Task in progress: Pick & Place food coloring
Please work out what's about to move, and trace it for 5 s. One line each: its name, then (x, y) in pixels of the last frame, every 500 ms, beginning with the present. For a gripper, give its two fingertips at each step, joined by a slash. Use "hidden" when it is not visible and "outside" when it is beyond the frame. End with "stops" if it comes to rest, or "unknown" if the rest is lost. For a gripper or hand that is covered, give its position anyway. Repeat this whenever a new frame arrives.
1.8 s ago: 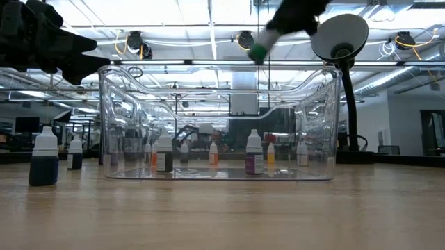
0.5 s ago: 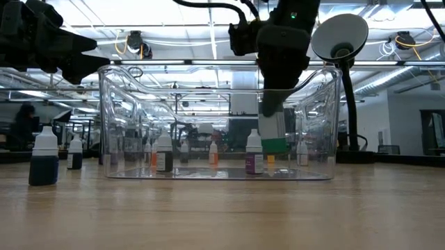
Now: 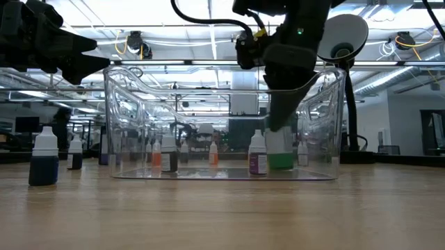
robot's right gripper: (276, 128)/(276, 127) (266, 94)/(271, 99) (303, 87)/(307, 86) (305, 132)/(310, 131) (302, 132)/(307, 132) (300, 141)/(303, 140) (299, 140)/(302, 139) (304, 144)/(308, 143) (302, 146)/(306, 145) stops

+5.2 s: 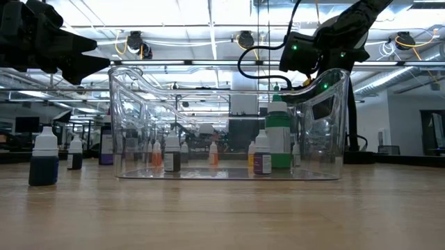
robot's right gripper: (303, 146)/(306, 145) (294, 113)/(295, 113) (305, 131)/(301, 130) (297, 141)/(294, 139) (296, 145)/(293, 143) (296, 137)/(293, 134) (299, 136)/(297, 135) (293, 134)/(300, 134) (302, 136)/(313, 137) (295, 135)/(306, 136) (296, 149)/(308, 150)

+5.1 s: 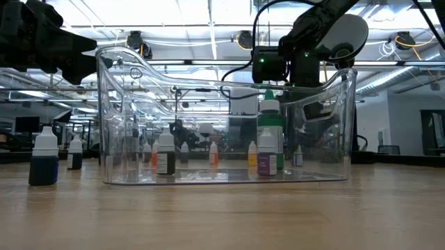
small blue bottle: (298, 155) (294, 155) (291, 154) hidden hidden (233, 9) (229, 77) (225, 144) (222, 148) (220, 151) (218, 153)
robot's right gripper: (295, 150)/(307, 151) (287, 149)/(299, 150) (290, 149)/(296, 150) (281, 147)/(283, 148) (264, 90)/(266, 91) outside/(230, 3) (227, 84)/(228, 85) (233, 143)/(234, 143) (229, 144)/(231, 144) (225, 106)/(228, 110) (213, 28)/(215, 33)

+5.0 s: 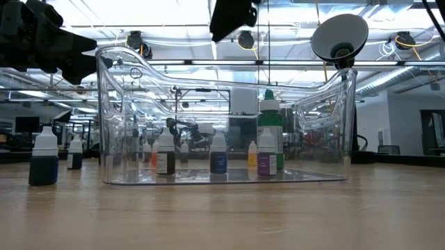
robot's right gripper: (212, 29)/(215, 35) (256, 75)/(259, 74) (275, 124)/(280, 122) (269, 133)/(272, 131) (272, 144)/(273, 142) (269, 144)/(270, 141) (270, 144)/(271, 142) (270, 143)/(270, 143) (266, 139)/(266, 139) (268, 119)/(269, 119) (274, 133)/(276, 130)

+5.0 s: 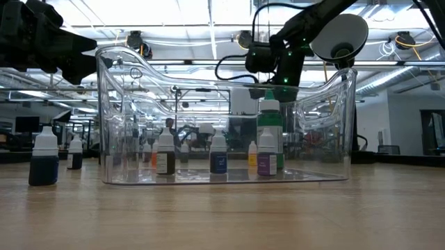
small orange-yellow bottle: hidden hidden hidden hidden hidden hidden hidden (240, 96) (225, 117) (211, 139) (206, 149)
robot's right gripper: (274, 133)/(276, 131) (271, 140)/(273, 137) (269, 140)/(272, 138) (270, 149)/(272, 147) (271, 149)/(273, 147) (270, 148)/(271, 147) (257, 126)/(257, 126) (227, 38)/(227, 39) (180, 20)/(181, 21) (203, 119)/(204, 119) (215, 150)/(215, 149)

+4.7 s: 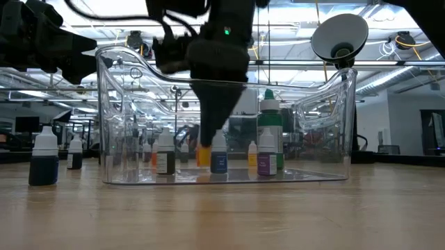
small blue bottle: (218, 153) (223, 153) (228, 153) stops
robot's right gripper: (217, 144)/(217, 144) (215, 148)/(216, 147) (208, 75)/(212, 80) (243, 110)/(246, 109) (254, 141)/(257, 139) (250, 145)/(254, 143) (251, 144)/(254, 144) (257, 112)/(258, 113) (277, 143)/(278, 143) (269, 139)/(270, 141) (250, 152)/(252, 152)

